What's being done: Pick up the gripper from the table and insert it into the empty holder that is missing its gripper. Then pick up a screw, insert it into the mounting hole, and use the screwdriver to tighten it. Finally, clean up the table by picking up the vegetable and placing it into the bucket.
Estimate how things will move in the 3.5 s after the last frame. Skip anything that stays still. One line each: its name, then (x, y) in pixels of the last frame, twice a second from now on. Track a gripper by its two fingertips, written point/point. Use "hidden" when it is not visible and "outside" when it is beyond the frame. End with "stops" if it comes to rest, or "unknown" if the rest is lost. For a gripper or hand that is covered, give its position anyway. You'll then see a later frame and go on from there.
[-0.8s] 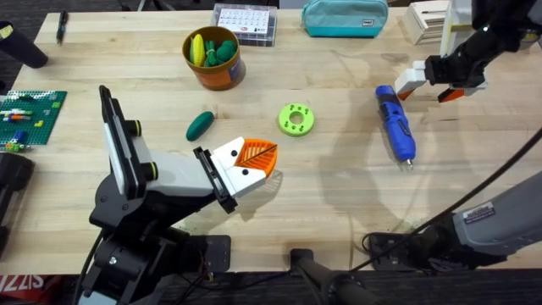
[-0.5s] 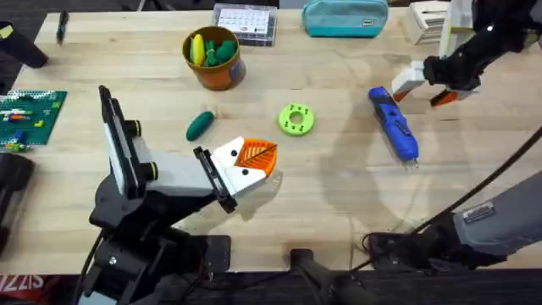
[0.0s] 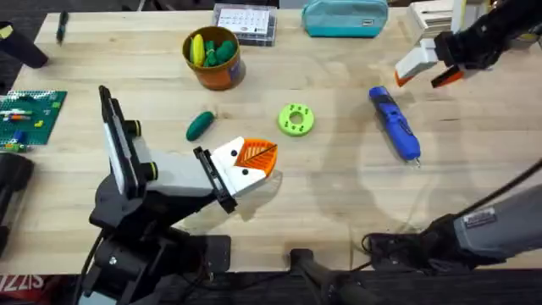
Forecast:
right gripper: (400, 86)/(434, 86) (387, 98)/(419, 95) (375, 110)/(405, 104) (368, 124)/(395, 114) (368, 124)/(395, 114) (367, 125)/(391, 114) (368, 122)/(388, 112) (369, 118)/(385, 110)

